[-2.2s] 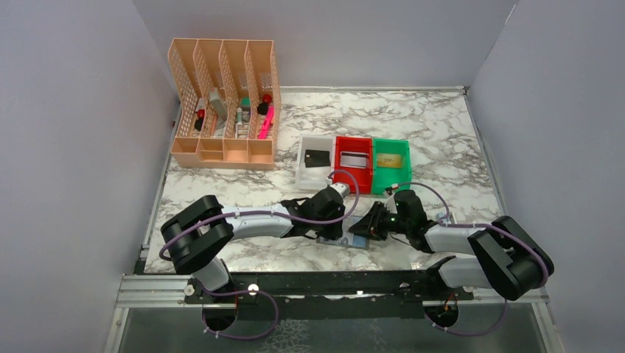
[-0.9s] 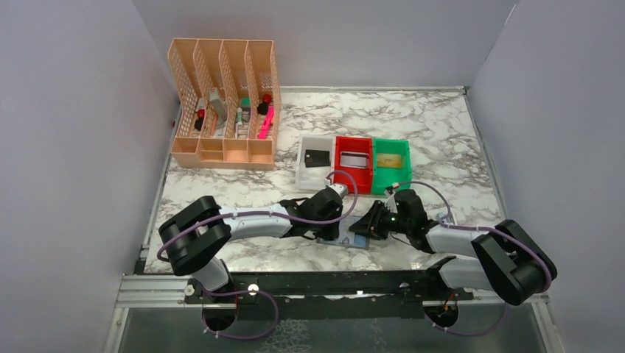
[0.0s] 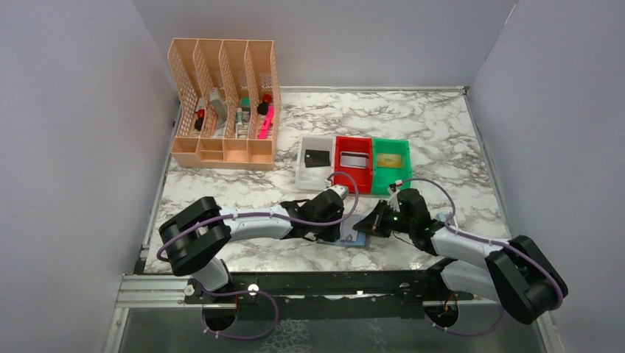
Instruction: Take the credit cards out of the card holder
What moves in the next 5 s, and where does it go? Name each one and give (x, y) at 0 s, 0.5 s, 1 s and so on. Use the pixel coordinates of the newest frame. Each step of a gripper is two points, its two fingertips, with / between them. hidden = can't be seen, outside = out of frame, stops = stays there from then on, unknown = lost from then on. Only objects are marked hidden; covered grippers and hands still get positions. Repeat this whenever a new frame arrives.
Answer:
silver credit card: (350, 228) (358, 222) (361, 205) (363, 185) (365, 173) hidden hidden hidden hidden (352, 160) hidden
robot's left gripper: (335, 235)/(339, 236) (321, 223)/(334, 227) (280, 189)/(307, 193) (251, 186)/(281, 189) (247, 185)/(277, 188) stops
robot's right gripper: (355, 227)/(355, 227) (362, 220)/(362, 220) (362, 212)/(362, 212) (370, 185)/(370, 185) (365, 165)/(365, 165) (360, 151)/(360, 151) (355, 152)/(355, 152) (355, 154)/(355, 154) (353, 161)/(356, 155) (350, 158)/(355, 152) (345, 172)/(347, 171)

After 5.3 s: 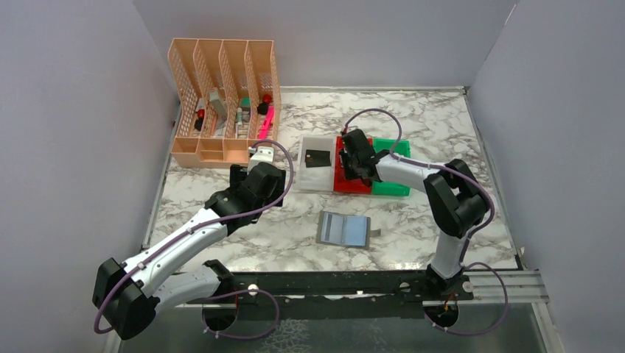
robot's left gripper: (245, 187)/(274, 190) (244, 186)/(274, 190) (244, 187)/(274, 190) (244, 187)/(274, 190) (244, 187)/(274, 190) (243, 186)/(274, 189) (243, 186)/(274, 189) (244, 187)/(274, 190) (244, 187)/(274, 190) (261, 189)/(290, 193) (299, 205)/(322, 208)
robot's right gripper: (346, 173)/(348, 173) (346, 168)/(348, 168) (344, 164)/(347, 164) (345, 161)/(352, 160) (336, 202)/(346, 201) (326, 223)/(343, 219) (324, 224)/(342, 220) (330, 223)/(337, 222) (332, 222)/(333, 222) (335, 225)/(335, 225) (338, 224)/(338, 224)

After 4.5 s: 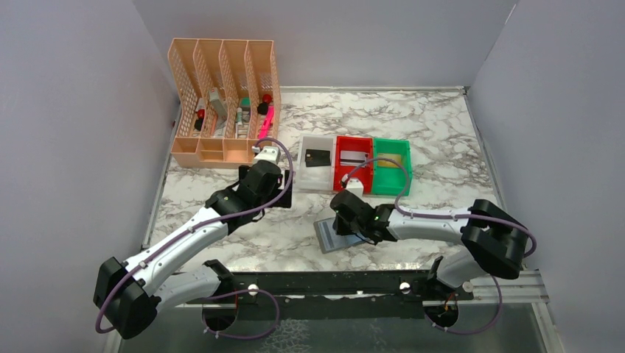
robot's left gripper: (259, 189)/(288, 193) (297, 204)/(321, 206) (318, 215)/(338, 219) (328, 223)/(346, 226) (328, 226)/(346, 227) (331, 228)/(349, 229) (336, 230)/(349, 231) (341, 229)/(353, 231) (358, 228)/(370, 230) (343, 224)/(359, 228) (335, 225)/(352, 229)
robot's right gripper: (335, 225)/(335, 225) (338, 224)/(338, 224) (339, 224)/(339, 224) (342, 224)/(342, 224) (343, 224)/(343, 224) (343, 224)/(343, 224) (343, 223)/(345, 224) (359, 208)/(366, 210) (382, 205)/(391, 208) (369, 213)/(377, 215) (363, 224)/(367, 224)

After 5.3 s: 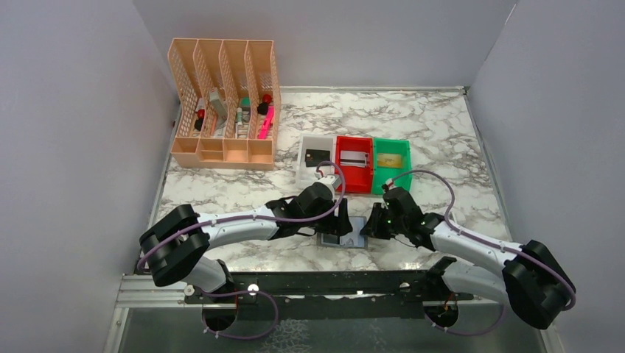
robot's left gripper: (334, 225)/(352, 229) (326, 220)/(348, 224) (313, 209)/(339, 211) (324, 212)/(345, 216) (334, 224)/(349, 227) (338, 228)/(347, 230) (341, 231)/(348, 232) (342, 232)/(342, 232) stops
robot's right gripper: (361, 233)/(364, 233) (357, 218)/(372, 221) (350, 215)/(364, 218) (349, 224)/(356, 225) (354, 227)/(359, 228) (354, 227)/(359, 228) (354, 227)/(359, 228) (355, 227)/(359, 228) (354, 227)/(359, 228) (352, 228)/(357, 229) (348, 228)/(353, 230)

